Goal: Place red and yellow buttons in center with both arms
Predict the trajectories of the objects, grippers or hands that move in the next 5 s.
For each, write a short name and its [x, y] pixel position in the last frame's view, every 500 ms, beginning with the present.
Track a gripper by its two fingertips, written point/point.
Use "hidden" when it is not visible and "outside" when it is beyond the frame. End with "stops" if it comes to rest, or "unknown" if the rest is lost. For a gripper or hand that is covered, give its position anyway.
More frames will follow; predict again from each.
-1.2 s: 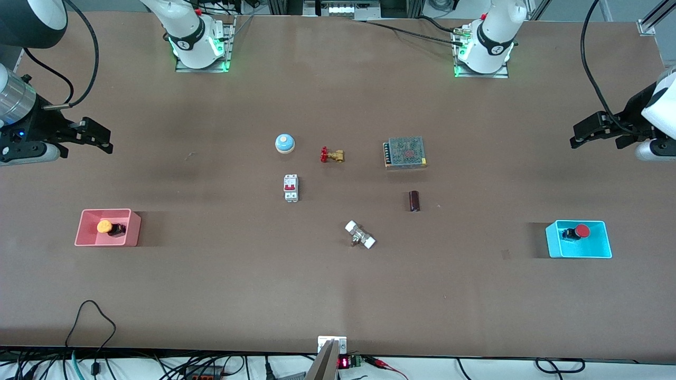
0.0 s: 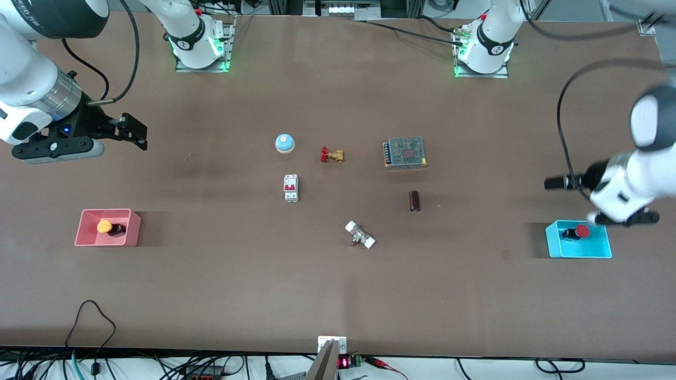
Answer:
red push button: [576, 232] [576, 232] [576, 232] [576, 232] [576, 232] [576, 232] [576, 232] [576, 232] [580, 230] [591, 225] [553, 212]
robot's left gripper: [546, 185]/[581, 183] [573, 232]/[603, 225] [567, 231]/[595, 226] [567, 235]/[596, 234] [568, 234]/[597, 234] [566, 234]/[594, 233] [561, 232]/[589, 231] [562, 231]/[583, 230] [566, 230]/[577, 230] [583, 228]/[596, 228] [546, 201]/[558, 202]
robot's right gripper: [103, 152]/[143, 147] [99, 152]/[139, 148] [86, 152]/[126, 150] [88, 157]/[127, 155] [64, 201]/[100, 199] [72, 221]/[105, 221] [79, 232]/[111, 232] [83, 231]/[114, 228] [90, 227]/[120, 223] stops

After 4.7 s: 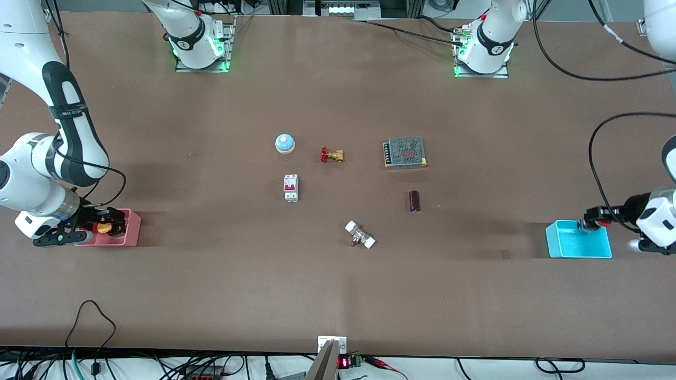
red push button: [595, 223] [532, 206] [502, 199] [493, 192] stops
yellow push button: [111, 228] [111, 228] [111, 228] [111, 228] [101, 224] [135, 201] [171, 201] [206, 202] [231, 203] stops
robot's left gripper: [583, 216]/[596, 217] [524, 201]/[536, 201] [493, 196]/[505, 195] [487, 190]/[497, 188] [483, 192]/[500, 190] [511, 202]/[543, 199] [565, 195]/[603, 190] [571, 176]/[611, 174] [576, 165]/[617, 162] stops
robot's right gripper: [93, 227]/[122, 224] [92, 229]/[121, 226] [98, 230]/[120, 227] [105, 230]/[117, 228] [97, 224]/[109, 222] [125, 199]/[138, 198] [196, 203]/[207, 203] [222, 205]/[233, 205] [227, 203]/[238, 203] [222, 204]/[241, 204] [160, 192]/[194, 194]

